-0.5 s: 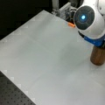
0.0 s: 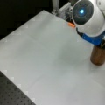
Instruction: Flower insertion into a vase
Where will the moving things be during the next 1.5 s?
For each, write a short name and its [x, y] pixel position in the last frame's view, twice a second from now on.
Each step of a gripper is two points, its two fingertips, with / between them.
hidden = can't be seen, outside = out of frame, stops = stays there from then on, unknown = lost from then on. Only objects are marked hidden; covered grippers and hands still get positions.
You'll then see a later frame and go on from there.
gripper: [98, 33]/outside [86, 29]/[100, 37] [62, 31]/[74, 41] [42, 32]/[54, 41]

